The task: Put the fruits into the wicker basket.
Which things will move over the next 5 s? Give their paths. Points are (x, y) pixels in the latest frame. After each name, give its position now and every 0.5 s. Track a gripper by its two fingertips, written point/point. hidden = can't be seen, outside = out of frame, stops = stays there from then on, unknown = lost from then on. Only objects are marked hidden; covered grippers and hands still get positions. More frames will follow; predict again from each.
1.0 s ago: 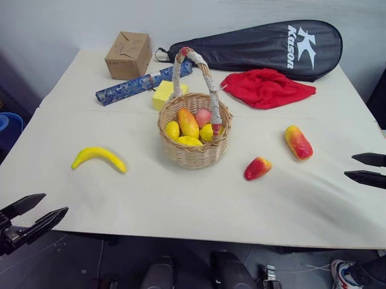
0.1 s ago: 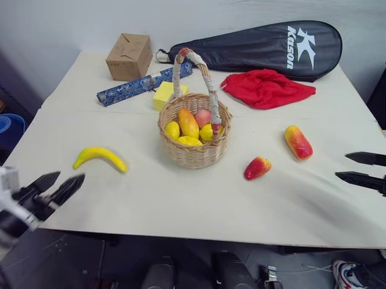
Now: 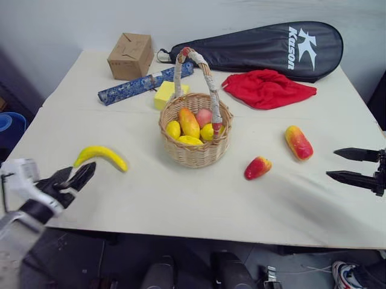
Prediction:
yellow banana: (101, 156) (102, 155) (104, 154) (118, 141) (160, 112) (193, 103) (193, 110) (192, 114) (190, 114) stops
small red-yellow fruit: (258, 169) (260, 169) (263, 170) (264, 170) (263, 169) (260, 167) (258, 166) (256, 165) (255, 167) (257, 122) (206, 108)
long red-yellow mango: (299, 143) (301, 145) (304, 147) (306, 148) (305, 146) (301, 142) (298, 140) (296, 139) (294, 138) (293, 138) (291, 137)
wicker basket: (196, 125) (199, 124) (203, 124) (204, 123) (203, 122) (198, 120) (195, 120) (192, 120) (190, 120) stops
left gripper: (73, 167)/(96, 162) (84, 163)/(104, 154) (96, 159)/(111, 145) (119, 140)/(128, 132) (168, 105)/(173, 107) (195, 102)/(197, 111) (178, 128)/(174, 150) (171, 142)/(162, 174) (176, 129)/(169, 162) (164, 111)/(163, 150) (159, 99)/(162, 138)
right gripper: (333, 152)/(326, 172) (301, 144)/(298, 176) (269, 136)/(270, 179) (259, 131)/(258, 175) (263, 129)/(257, 170) (264, 131)/(257, 170) (262, 138)/(263, 171) (255, 146)/(263, 173) (251, 160)/(255, 175) (258, 112)/(253, 134) (209, 90)/(209, 118)

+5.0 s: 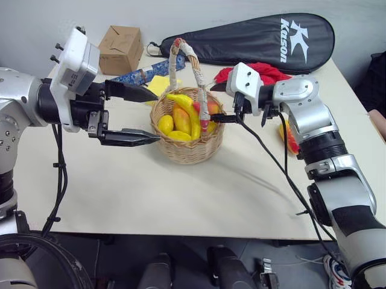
yellow banana: (188, 113) (188, 111) (186, 111) (185, 111) (181, 111) (183, 112) (183, 114) (185, 113) (191, 119) (242, 116) (293, 113)
small red-yellow fruit: (206, 108) (204, 117) (203, 117) (202, 117) (199, 118) (202, 119) (202, 116) (204, 116) (209, 116) (261, 114) (313, 112)
long red-yellow mango: (291, 137) (290, 136) (288, 135) (273, 124) (222, 94) (179, 120) (169, 131) (169, 130) (175, 134) (227, 127) (279, 120)
wicker basket: (188, 119) (186, 119) (185, 119) (184, 119) (180, 119) (183, 121) (183, 121) (185, 121) (191, 124) (242, 120) (294, 117)
left gripper: (159, 99)/(162, 138) (158, 99)/(163, 139) (164, 98)/(168, 138) (159, 92)/(165, 131) (146, 82)/(155, 120) (145, 82)/(155, 119) (144, 86)/(153, 123) (145, 84)/(154, 122) (148, 79)/(157, 117) (160, 83)/(166, 121) (172, 87)/(175, 124)
right gripper: (209, 90)/(209, 118) (290, 92)/(271, 109) (295, 127)/(280, 135) (279, 120)/(268, 126) (232, 84)/(219, 97) (198, 94)/(185, 113) (215, 117)/(212, 139) (192, 120)/(179, 137) (201, 123)/(195, 131) (265, 128)/(256, 135) (330, 133)/(317, 139)

